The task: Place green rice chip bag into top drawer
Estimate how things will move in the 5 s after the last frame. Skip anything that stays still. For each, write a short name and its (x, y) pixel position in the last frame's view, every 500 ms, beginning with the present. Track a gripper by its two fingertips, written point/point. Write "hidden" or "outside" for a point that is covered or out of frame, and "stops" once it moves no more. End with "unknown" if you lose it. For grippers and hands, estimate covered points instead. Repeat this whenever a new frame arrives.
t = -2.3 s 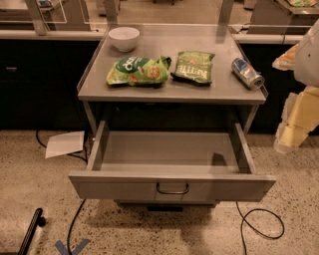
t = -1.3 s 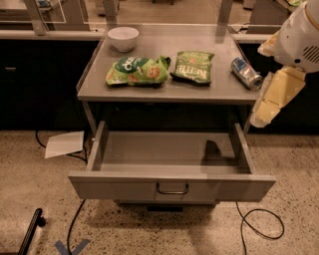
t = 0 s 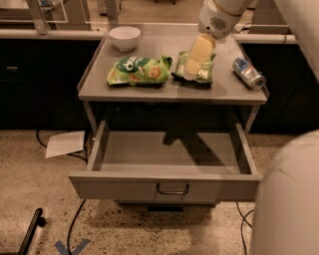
green rice chip bag: (139, 71) (139, 71) (139, 71) (139, 71) (139, 71) (139, 71) (139, 71) (139, 71) (141, 69) (145, 66) (149, 63)
robot gripper with yellow fingers: (188, 77)/(201, 31) (186, 78)/(199, 32) (172, 77)/(186, 34) (147, 74)/(158, 34) (135, 79)/(145, 41) (134, 87)/(143, 52) (134, 90)/(143, 57) (135, 87)/(141, 66) (138, 83)/(143, 67) (142, 79)/(146, 66) (147, 74)/(150, 64)

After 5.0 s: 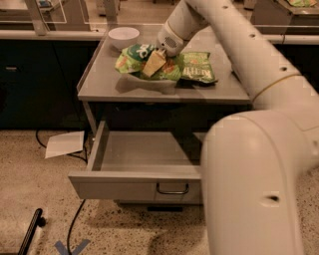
green rice chip bag: (149, 63) (155, 58) (161, 53) (167, 58) (177, 88) (177, 109) (176, 119) (174, 124) (171, 129) (173, 141) (174, 146)
robot gripper with yellow fingers: (147, 74)/(150, 64) (150, 69)/(153, 59) (154, 64)/(156, 55) (158, 69)/(160, 60) (166, 96)/(167, 86) (167, 115)/(168, 105) (167, 125)/(168, 115) (166, 131)/(167, 121) (165, 136)/(165, 127) (166, 147)/(167, 138) (167, 151)/(167, 141)

